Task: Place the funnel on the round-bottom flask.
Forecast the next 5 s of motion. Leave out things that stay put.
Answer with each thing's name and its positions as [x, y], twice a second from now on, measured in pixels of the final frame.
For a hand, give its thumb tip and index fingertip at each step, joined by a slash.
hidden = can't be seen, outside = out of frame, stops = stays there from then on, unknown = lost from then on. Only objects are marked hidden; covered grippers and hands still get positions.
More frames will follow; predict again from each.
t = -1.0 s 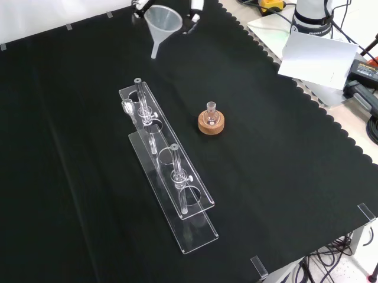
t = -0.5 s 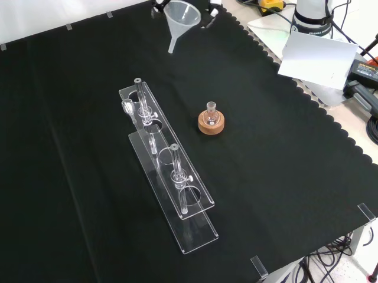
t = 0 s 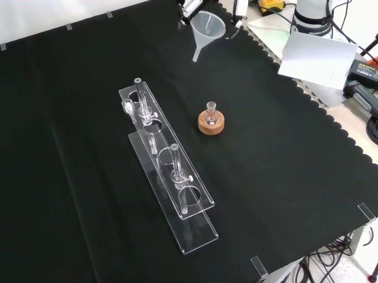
translucent plastic funnel: [207, 31] [210, 50] [212, 66] [213, 74] [215, 76] [217, 80] [216, 82] [213, 83] [213, 87] [213, 90] [213, 91]
white five-fingered robot hand: [228, 38]/[181, 27] [231, 55]/[186, 48] [232, 70]/[190, 65] [233, 77]/[193, 75] [234, 80]/[195, 78] [236, 84]/[196, 82] [235, 86]/[195, 84] [233, 86]/[193, 85] [232, 90]/[193, 90] [232, 92]/[193, 93] [232, 94]/[193, 95]

